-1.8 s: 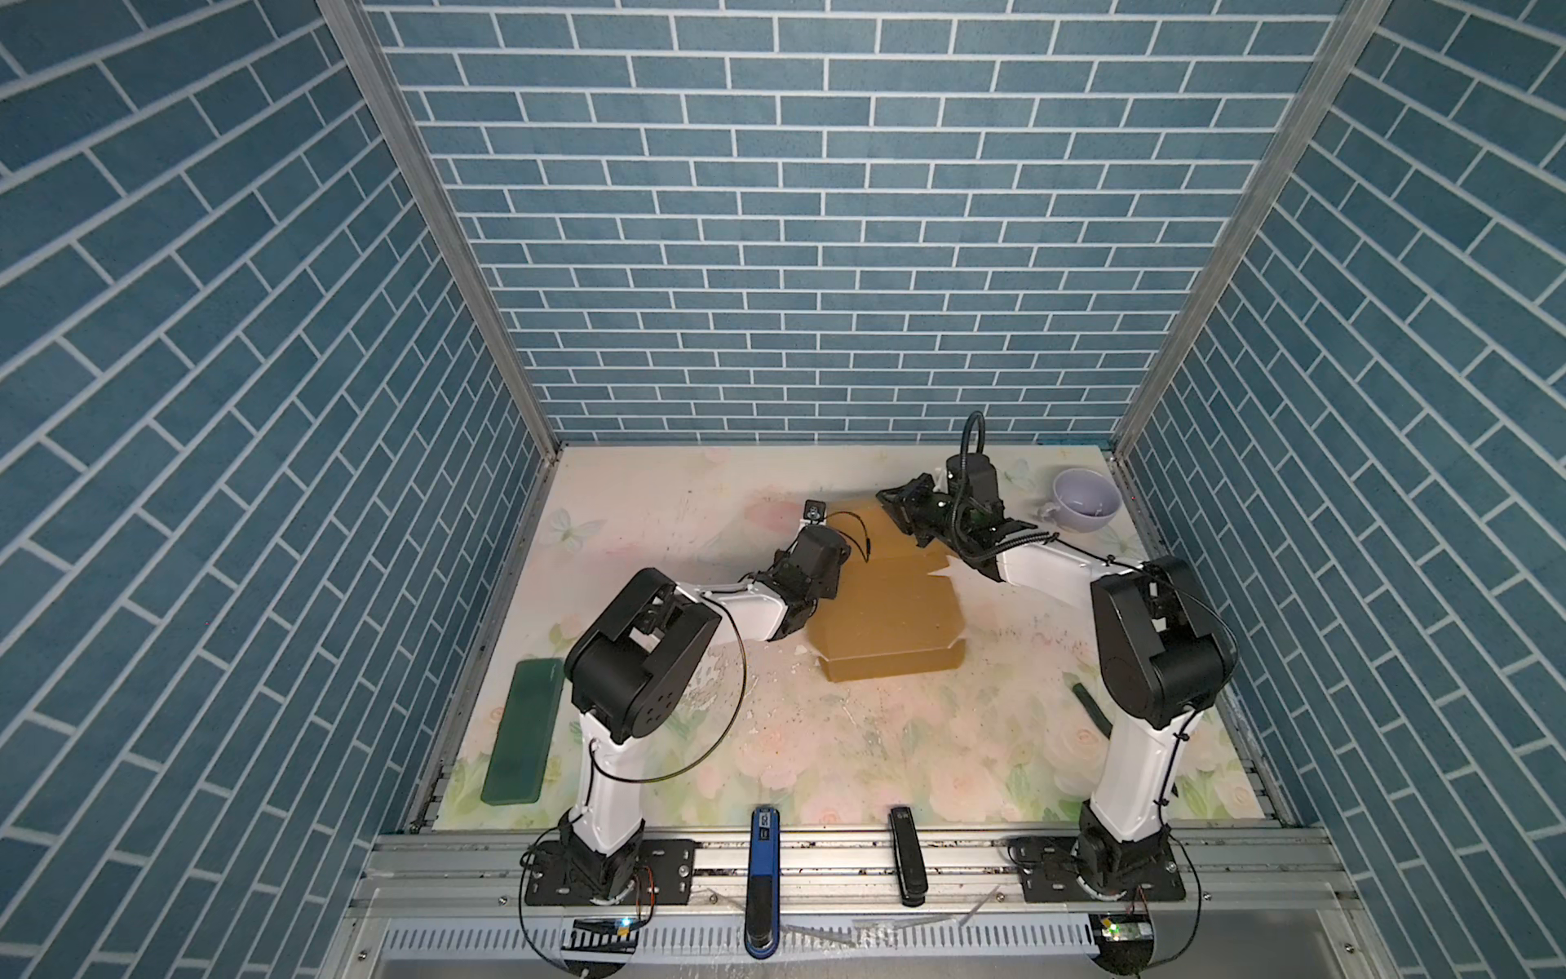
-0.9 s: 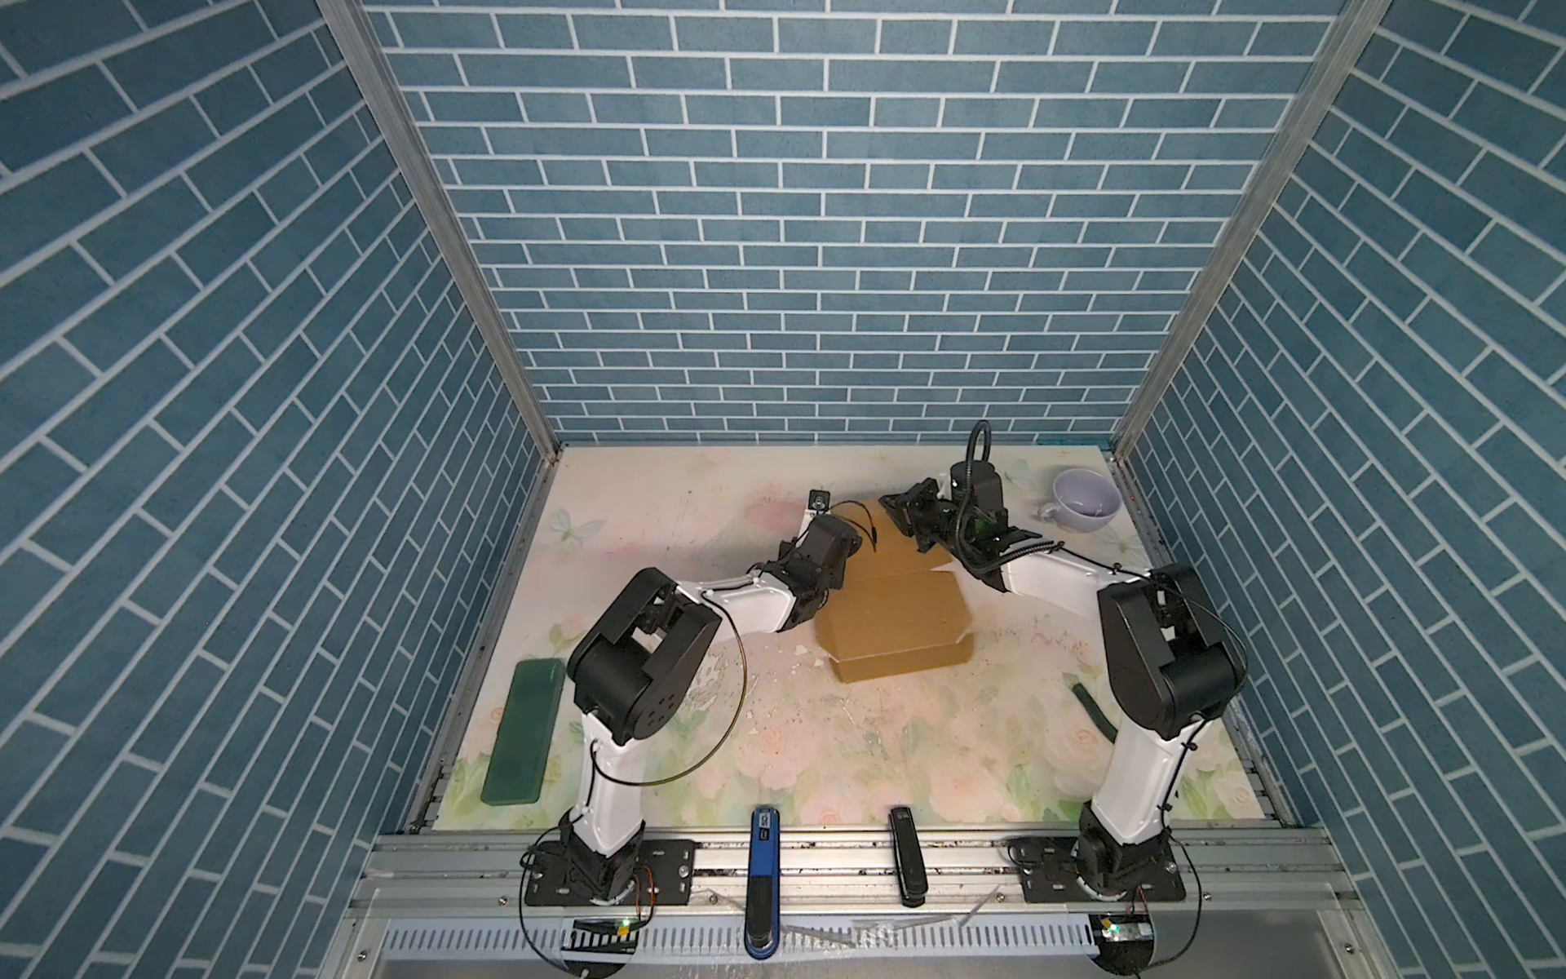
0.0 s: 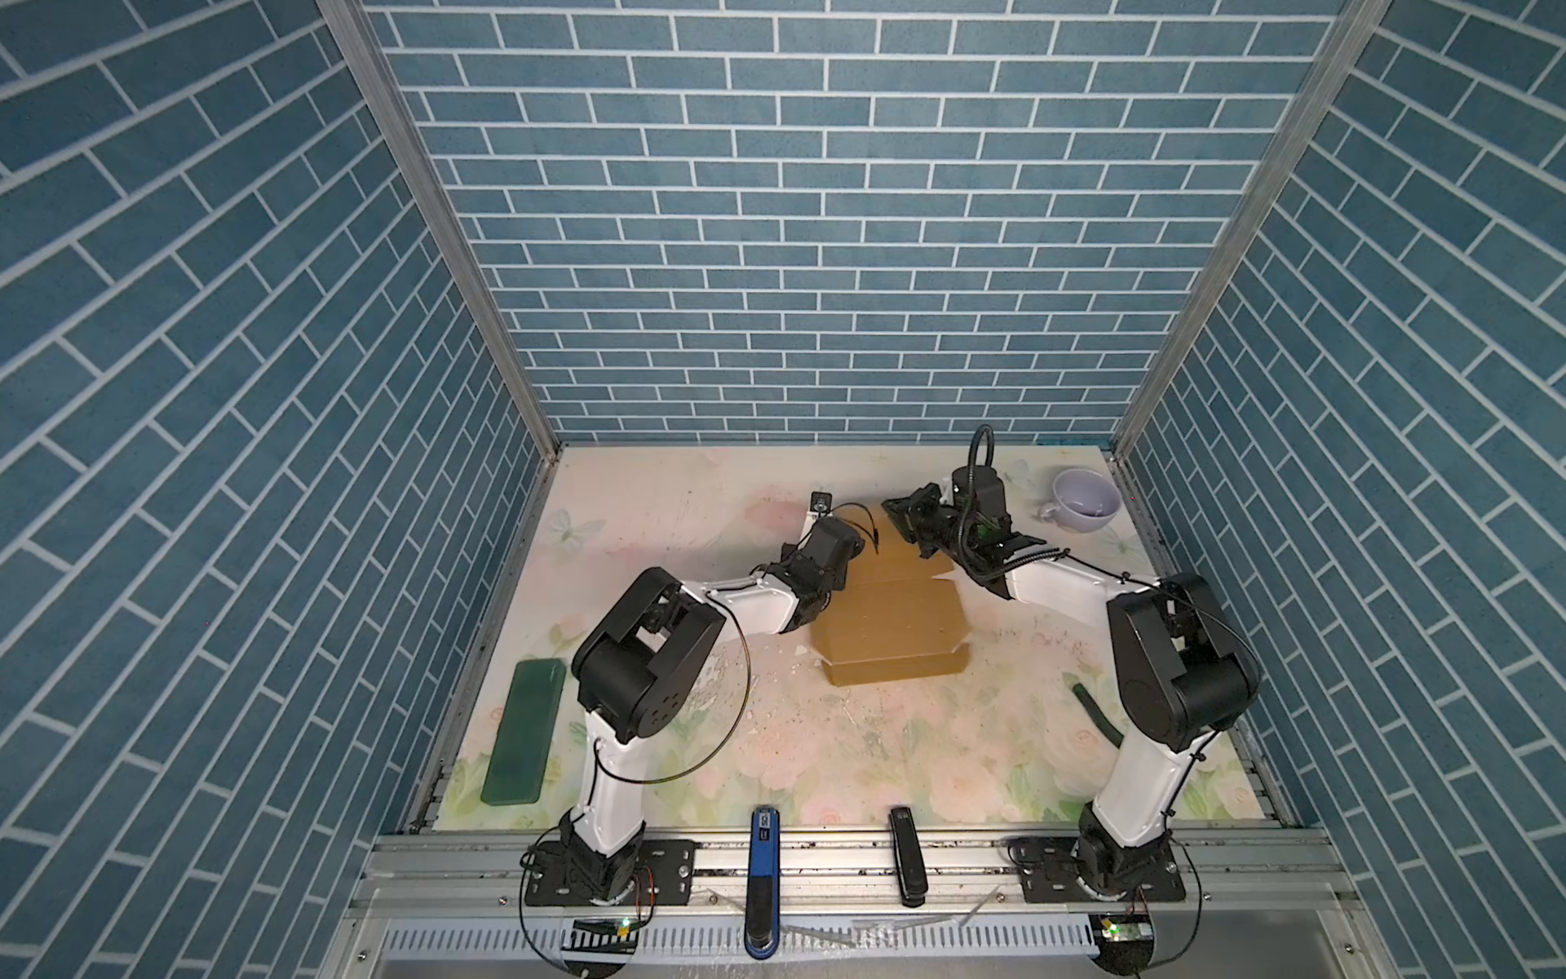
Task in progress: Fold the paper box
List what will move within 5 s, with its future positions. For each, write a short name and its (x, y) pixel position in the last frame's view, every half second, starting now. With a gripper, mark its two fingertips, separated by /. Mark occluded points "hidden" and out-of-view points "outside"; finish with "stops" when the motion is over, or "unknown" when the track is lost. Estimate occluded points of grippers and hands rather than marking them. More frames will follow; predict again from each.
brown cardboard box: (886, 600) (870, 615) (865, 621) (857, 627) (851, 631) stops
robot's left gripper: (814, 546)/(816, 547) (795, 563)/(797, 563) (789, 569)/(791, 569) (788, 571)/(789, 572) (782, 573)/(784, 573) (774, 575)/(780, 576) (773, 574)/(778, 575) (767, 567)/(798, 572) stops
robot's right gripper: (883, 503)/(884, 506) (878, 504)/(889, 528) (886, 547)/(900, 566) (866, 526)/(874, 534) (849, 523)/(856, 529) stops

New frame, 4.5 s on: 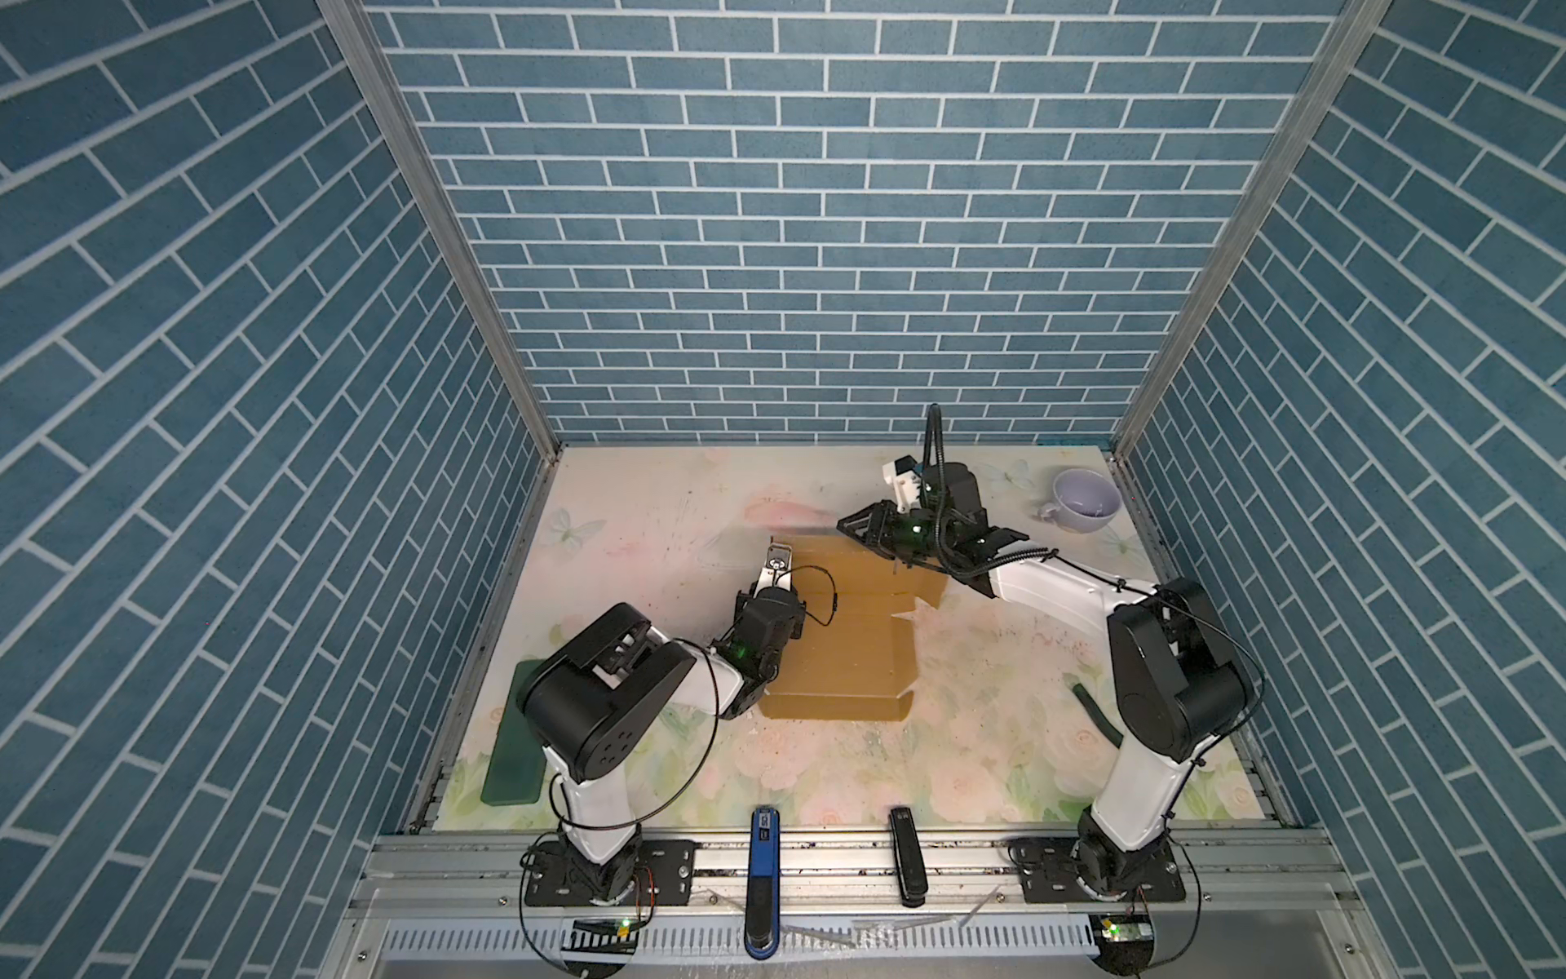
robot's right gripper: (838, 524)/(846, 529) (839, 526)/(846, 530) (839, 527)/(846, 531) (859, 509)/(872, 518) (915, 556)/(934, 564) (906, 607)/(933, 615) (900, 596)/(928, 602) (890, 601)/(918, 606) stops

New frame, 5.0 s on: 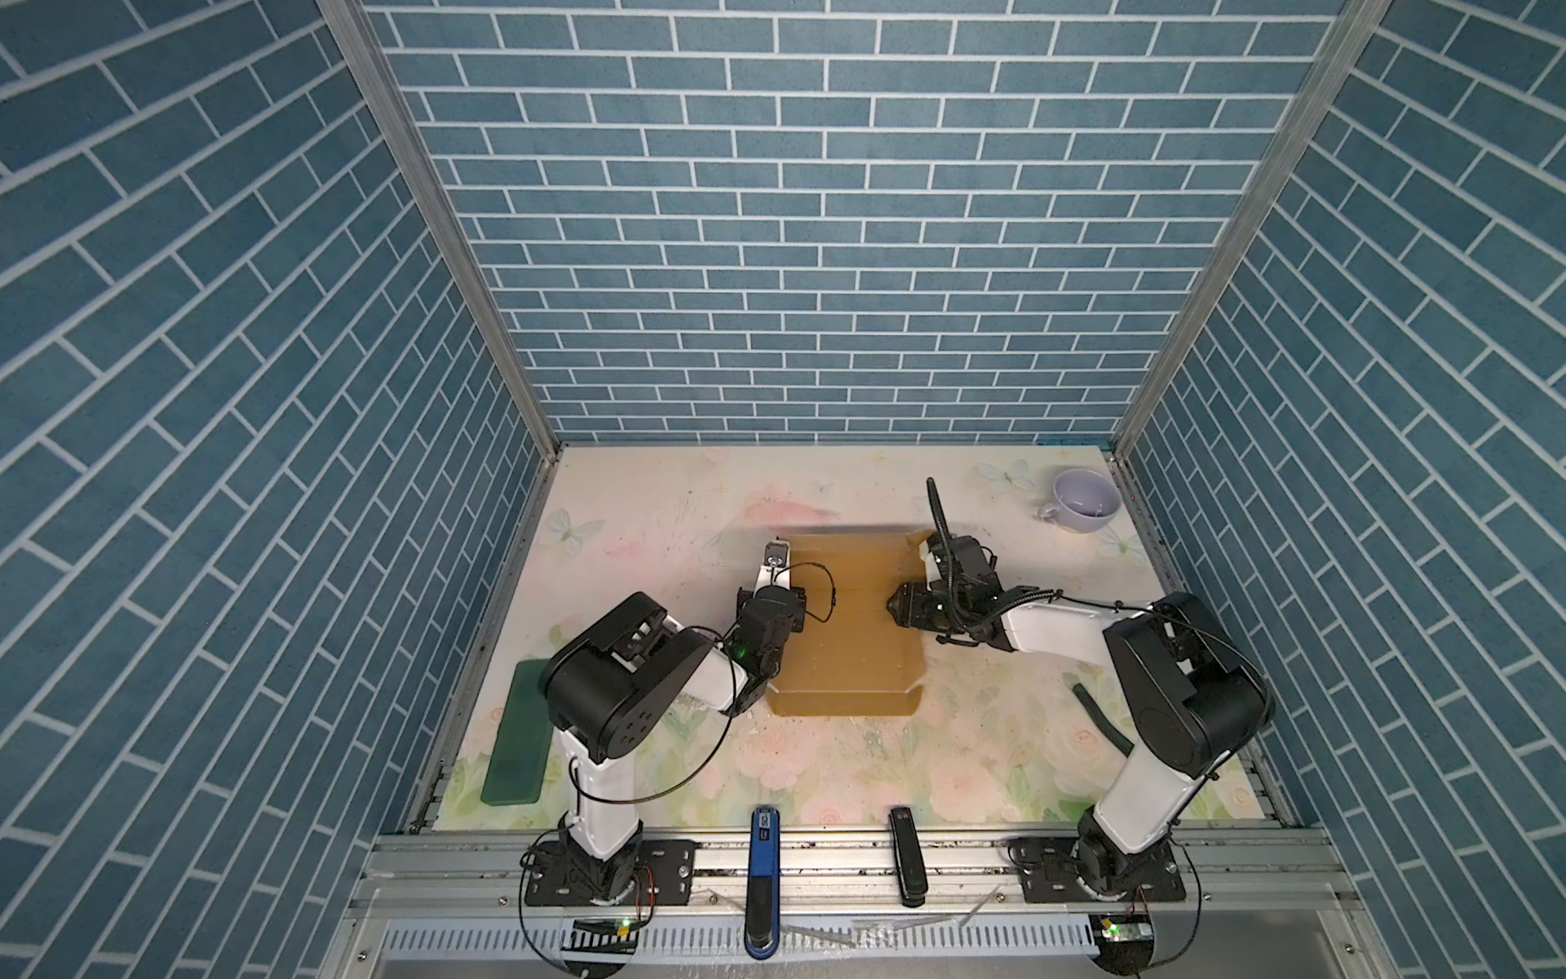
robot's right gripper: (889, 604)/(917, 609) (870, 600)/(897, 600) (910, 579)/(941, 577) (934, 600)/(964, 599) (923, 573)/(935, 572) (922, 574)/(925, 574) (919, 574)/(922, 574) (918, 570)/(920, 569) (910, 575)/(913, 575) (904, 583)/(906, 583) (906, 597)/(918, 595)

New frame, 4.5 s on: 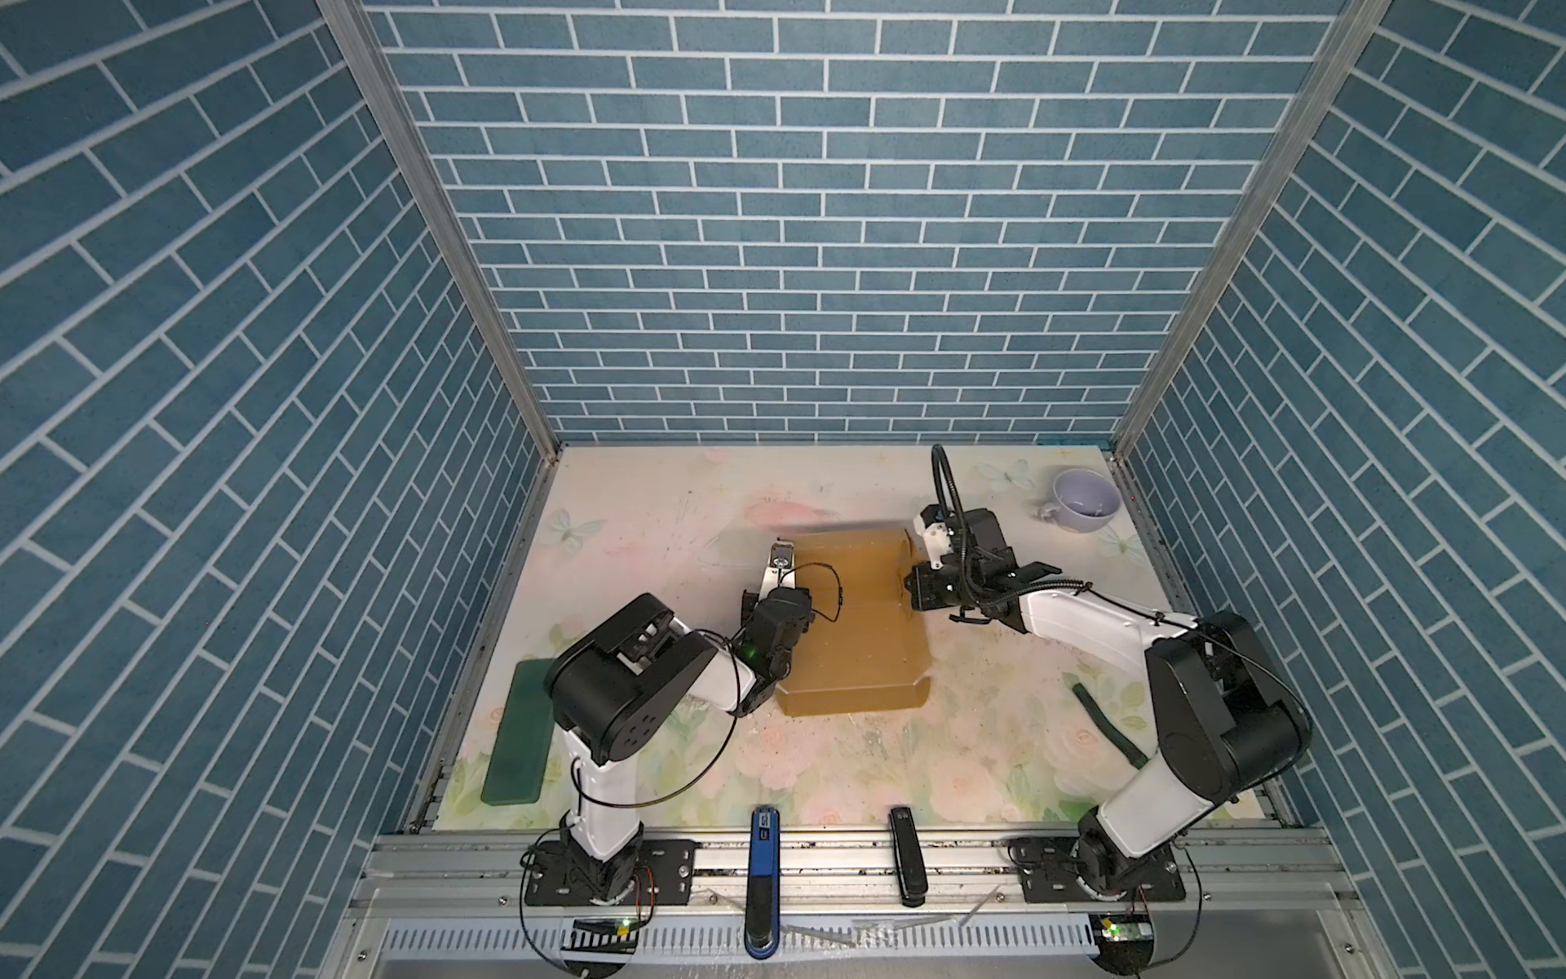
robot's right gripper: (904, 583)/(906, 583) (906, 597)/(918, 595) (904, 592)/(930, 587) (943, 571)/(973, 566) (926, 589)/(952, 583) (916, 594)/(938, 587) (910, 588)/(931, 580) (903, 571)/(918, 565) (900, 566)/(912, 561) (905, 556)/(915, 553) (911, 560)/(916, 559)

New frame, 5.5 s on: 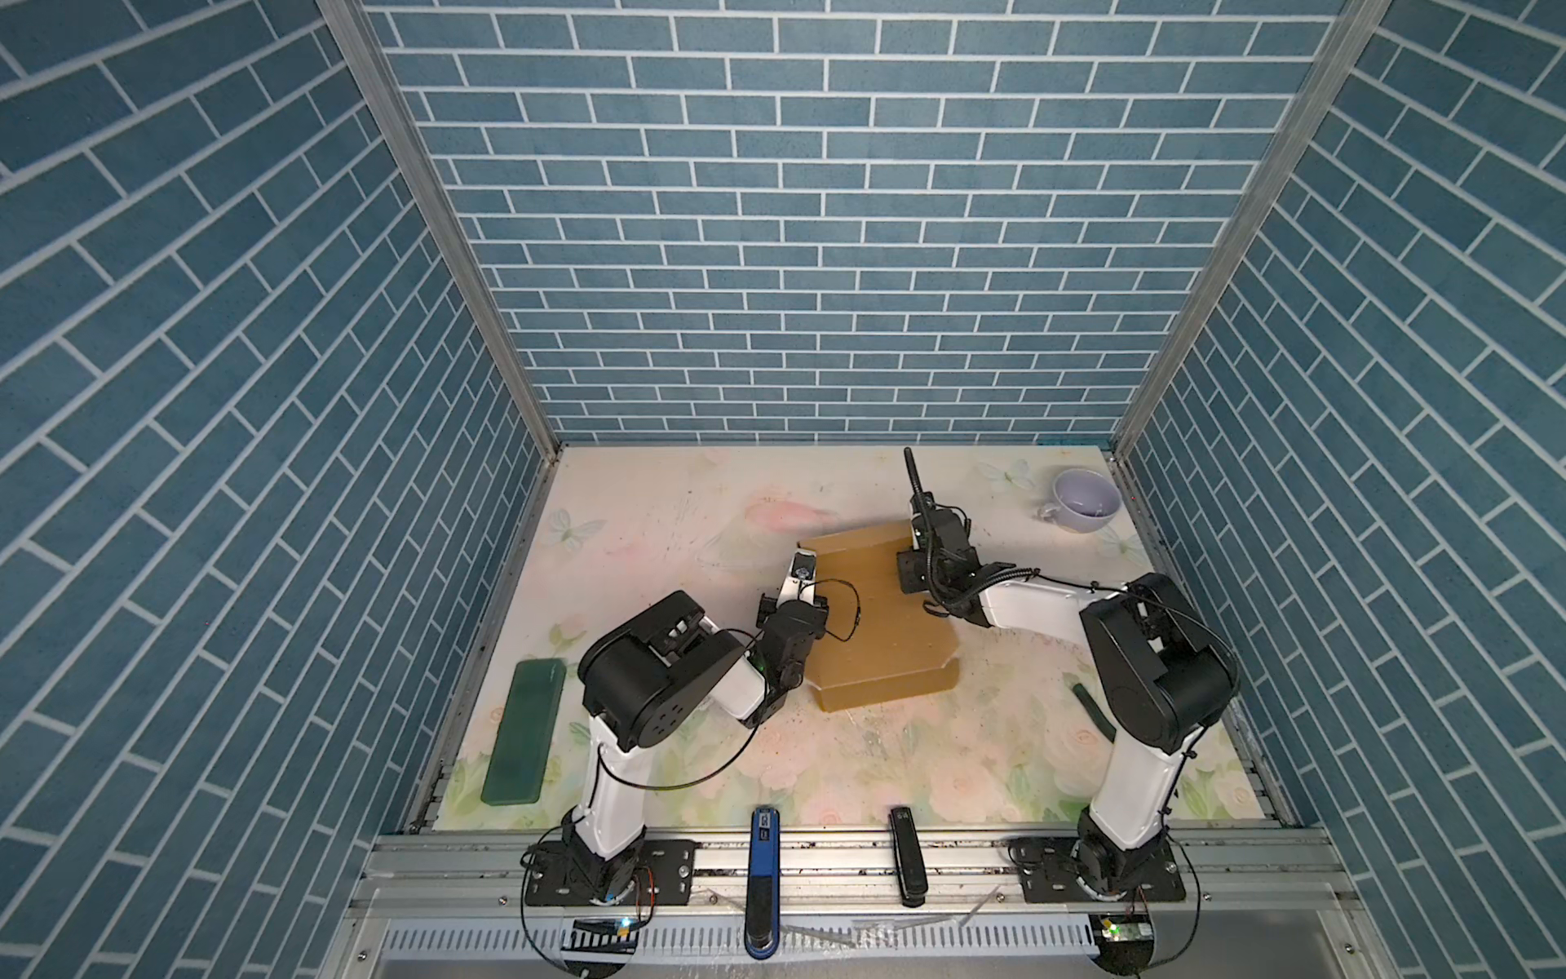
brown cardboard box: (874, 617) (874, 617) (874, 617) (874, 619) (874, 621) (872, 624) (867, 620) (863, 612) (870, 601) (862, 594) (854, 587)
robot's right gripper: (912, 555)/(914, 555) (911, 554)/(913, 554) (903, 558)/(916, 555) (904, 556)/(919, 553) (903, 568)/(923, 564) (900, 567)/(931, 561) (908, 583)/(943, 576) (914, 589)/(950, 581) (922, 591)/(958, 583) stops

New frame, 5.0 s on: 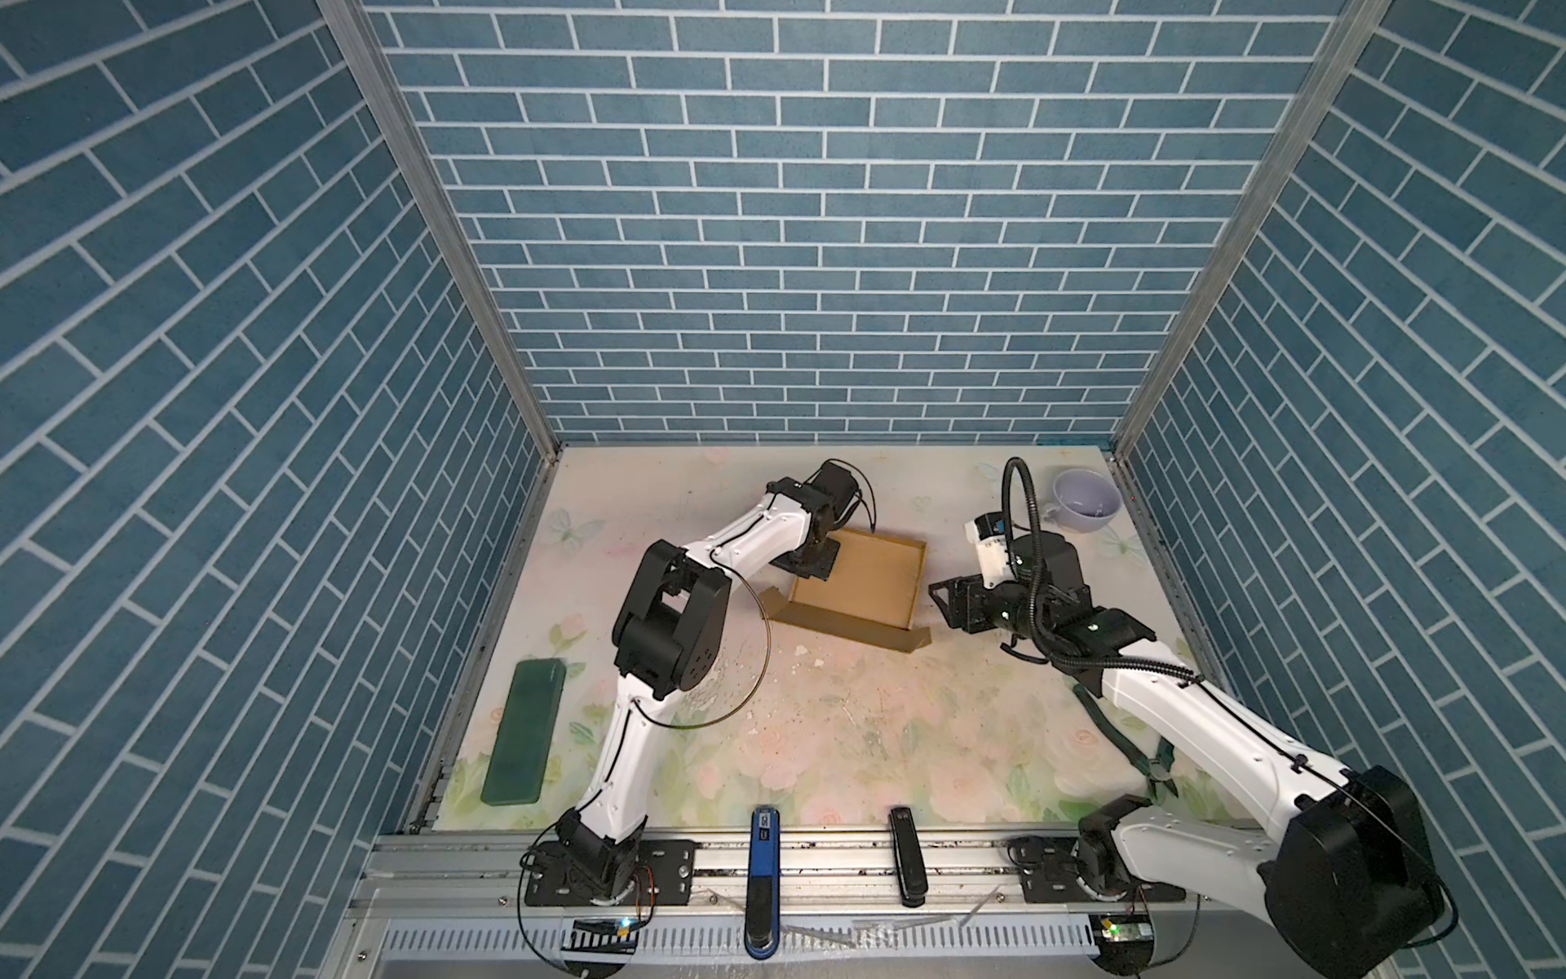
robot's left gripper: (798, 567)/(799, 568) (799, 567)/(800, 567) (792, 573)/(796, 576) (787, 551)/(807, 560) (777, 491)/(801, 499) (744, 491)/(768, 495) (741, 609)/(760, 610) (769, 619)/(783, 619) (795, 575)/(807, 575) (782, 548)/(793, 547) (798, 508)/(809, 507)
robot's right gripper: (931, 588)/(966, 582) (930, 587)/(964, 582) (922, 595)/(955, 592) (920, 588)/(952, 585) (931, 576)/(964, 574) (934, 554)/(967, 553) (923, 548)/(950, 547) (908, 563)/(926, 560) (899, 573)/(913, 570) (862, 595)/(875, 589) (830, 597)/(845, 589)

